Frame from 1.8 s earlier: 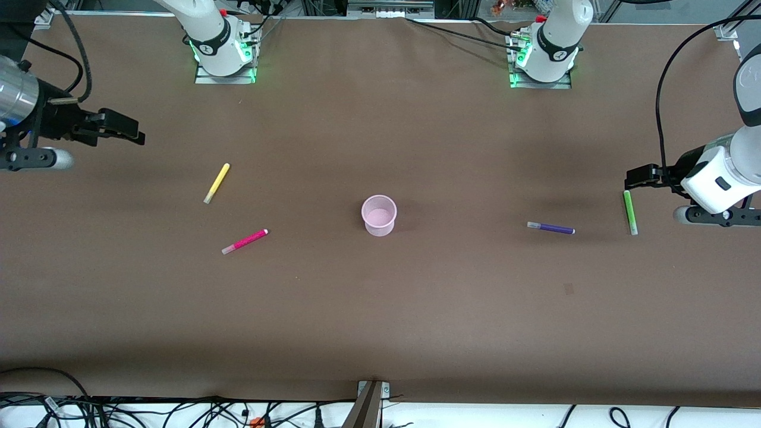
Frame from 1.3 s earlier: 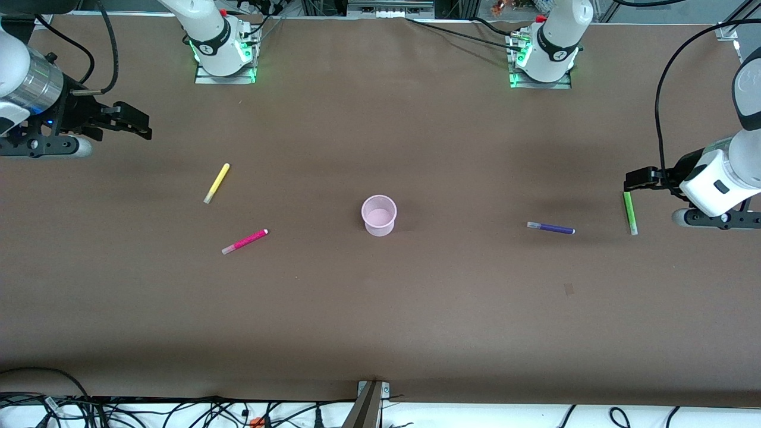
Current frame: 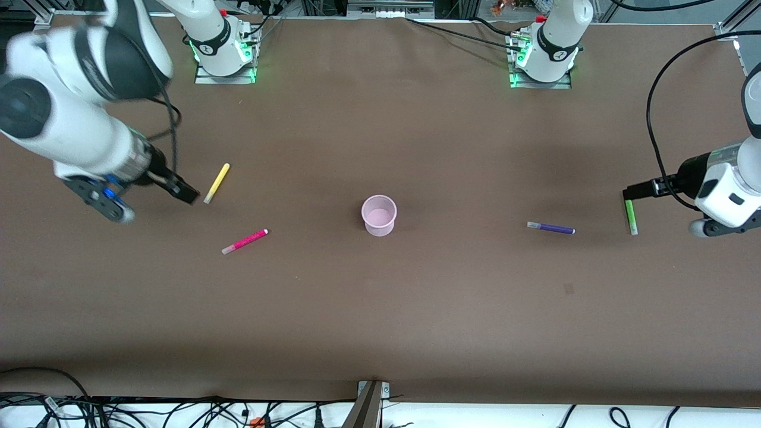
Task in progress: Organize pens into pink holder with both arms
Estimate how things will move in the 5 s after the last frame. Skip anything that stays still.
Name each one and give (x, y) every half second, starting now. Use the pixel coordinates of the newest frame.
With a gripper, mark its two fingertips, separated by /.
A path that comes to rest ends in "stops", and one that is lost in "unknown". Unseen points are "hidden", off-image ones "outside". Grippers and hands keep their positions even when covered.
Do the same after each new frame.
pink pen: (245, 241) (245, 241) (245, 241) (245, 241) (245, 241) (244, 242) (245, 243) (280, 221) (334, 205) (370, 200) (391, 199)
purple pen: (551, 227) (551, 227) (551, 227) (551, 227) (551, 227) (551, 230) (551, 234) (550, 239) (540, 242) (534, 243) (533, 243)
robot's left gripper: (626, 196)/(664, 187) (604, 240)/(623, 210) (574, 253)/(581, 222) (560, 250)/(566, 220) (554, 244)/(558, 222) (552, 235)/(553, 230) (555, 240)/(557, 234) (555, 245)/(556, 240) (543, 248)/(545, 242) (535, 250)/(537, 244) (537, 250)/(539, 244)
robot's right gripper: (166, 172)/(196, 196) (226, 207)/(247, 233) (247, 222)/(263, 247) (251, 218)/(265, 240) (259, 224)/(266, 236) (262, 227)/(267, 235) (263, 229)/(266, 234) (297, 203)/(300, 208) (346, 186)/(349, 192) (402, 179)/(403, 185) (408, 183)/(410, 188)

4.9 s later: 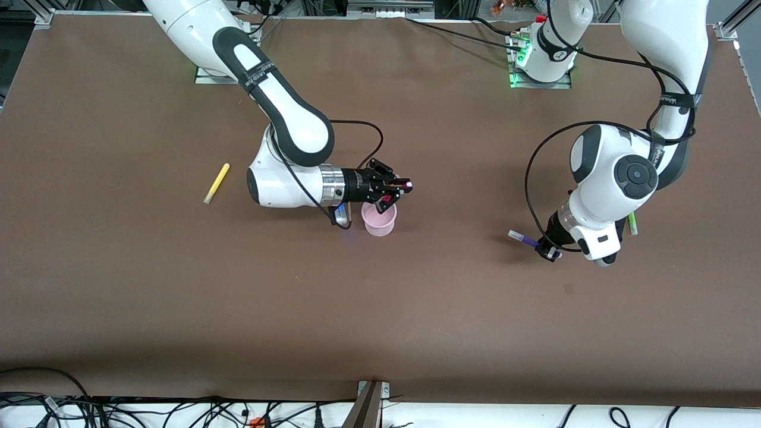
pink pen: (391, 199) (386, 207) (383, 214) stops
purple pen: (533, 243) (531, 243) (513, 242) (463, 236) (419, 231) (402, 227) (393, 222) (388, 220) (384, 220) (381, 220) (378, 220)
robot's left gripper: (537, 250)/(539, 244) (536, 250)/(538, 244) (520, 251)/(522, 245) (464, 240)/(466, 234) (419, 237)/(422, 232) (404, 232)/(408, 227) (396, 227)/(400, 222) (393, 228)/(397, 224) (390, 226)/(394, 222) (388, 233)/(403, 218) (427, 263)/(449, 234)
robot's right gripper: (408, 182)/(410, 188) (399, 192)/(402, 202) (358, 209)/(372, 235) (268, 205)/(295, 223) (138, 172)/(180, 177) (104, 163)/(148, 167) (113, 171)/(157, 174) (109, 174)/(154, 177) stops

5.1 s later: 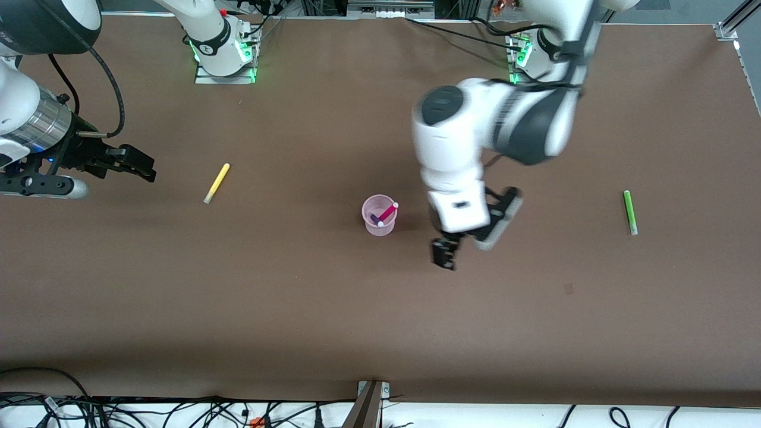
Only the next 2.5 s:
robot's left gripper: (448, 266)/(470, 236) (538, 249)/(572, 224) (598, 217)/(643, 209) (630, 202)/(675, 203) (630, 194)/(674, 198) (629, 194)/(672, 197)

